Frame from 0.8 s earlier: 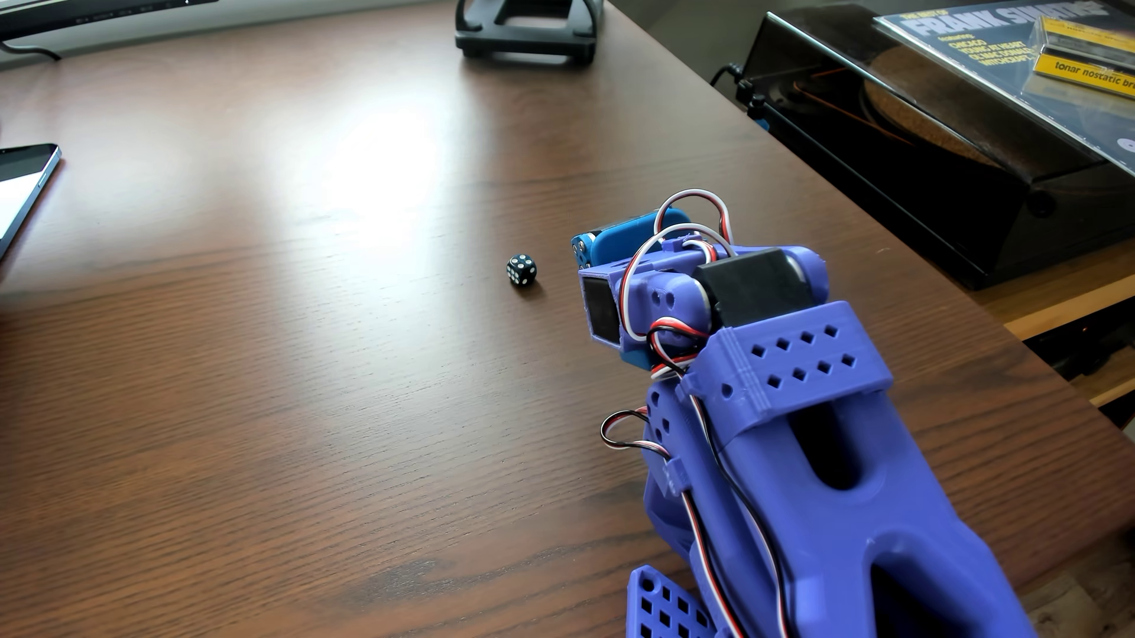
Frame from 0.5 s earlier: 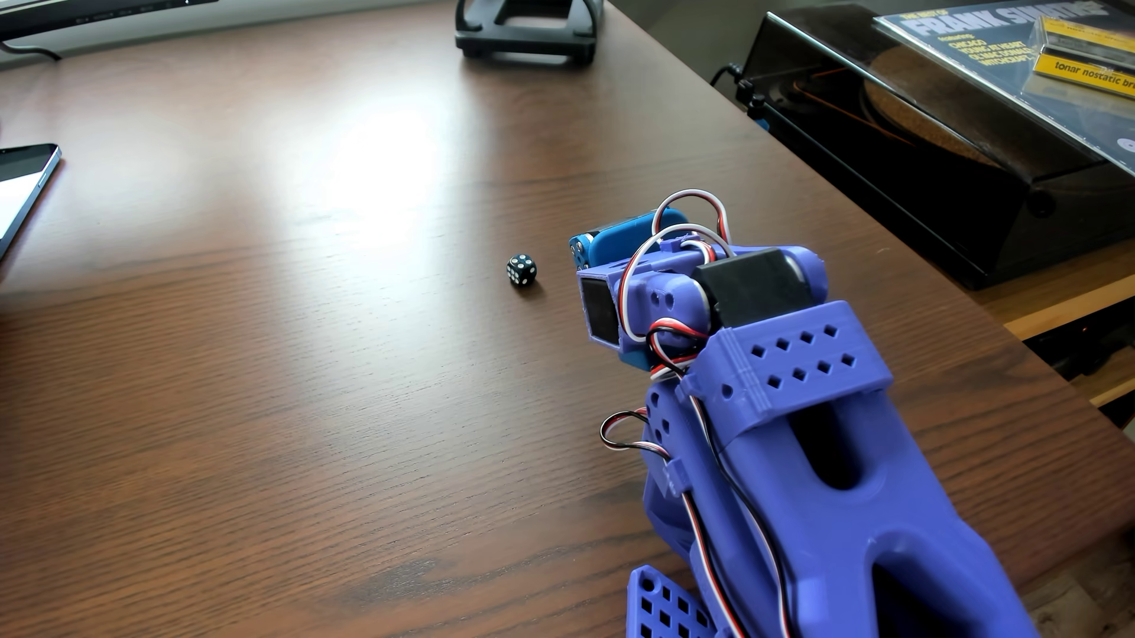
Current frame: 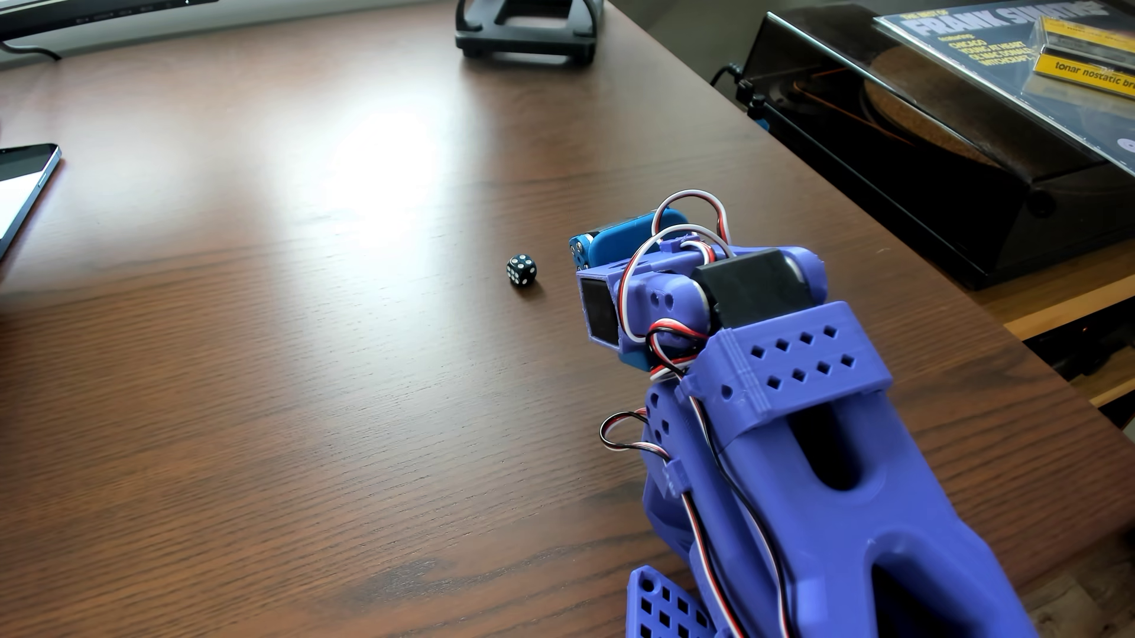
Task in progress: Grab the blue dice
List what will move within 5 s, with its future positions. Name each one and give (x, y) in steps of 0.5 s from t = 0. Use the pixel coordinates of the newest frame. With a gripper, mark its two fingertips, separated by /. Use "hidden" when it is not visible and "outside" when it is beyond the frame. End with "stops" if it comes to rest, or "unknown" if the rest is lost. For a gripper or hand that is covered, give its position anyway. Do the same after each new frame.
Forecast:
blue two-finger robot gripper: (615, 321)/(630, 328) (617, 316)/(631, 323) (618, 311)/(632, 318) (589, 283)/(604, 291) (514, 220)/(532, 231) (511, 228)/(529, 237) (514, 226)/(557, 245) (505, 249)/(558, 270) (509, 271)/(555, 289) (528, 278)/(555, 289) (486, 55)/(514, 62)

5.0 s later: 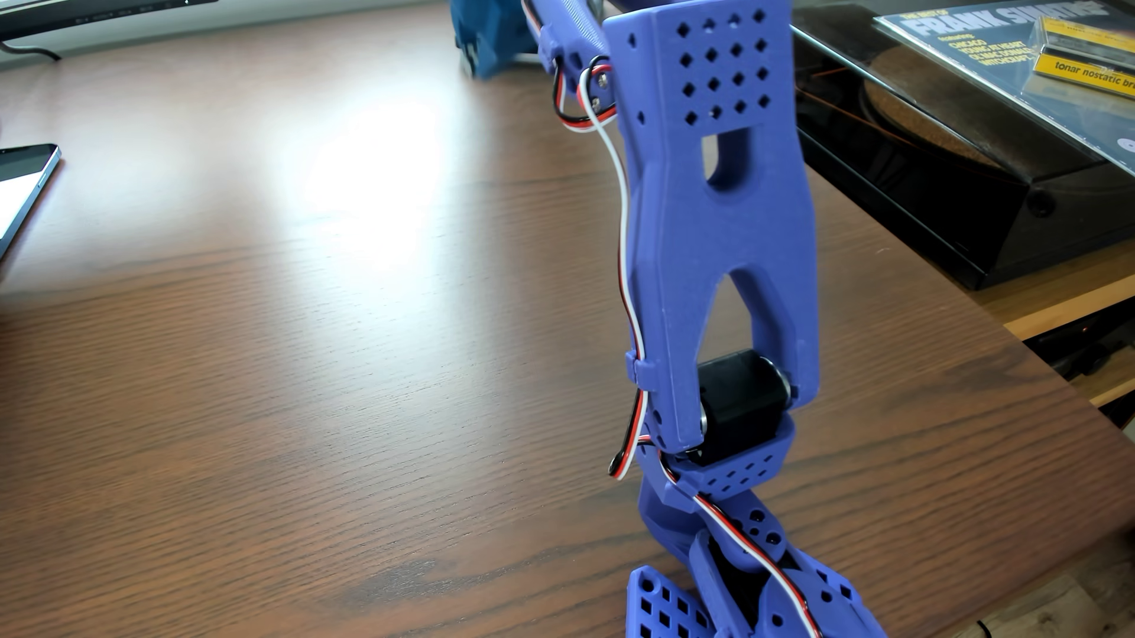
dark blue dice with white pips: hidden hidden hidden hidden (474, 180) (475, 169) (435, 197) (200, 255) (86, 242) stops
blue two-finger robot gripper: (486, 55)/(514, 62) outside outside (602, 130)/(617, 157) (470, 158)/(482, 191) (469, 106)/(491, 164) (465, 58)/(498, 141) (459, 46)/(497, 140) (502, 100)/(524, 168) (559, 227)/(567, 245) (580, 308)/(591, 323)

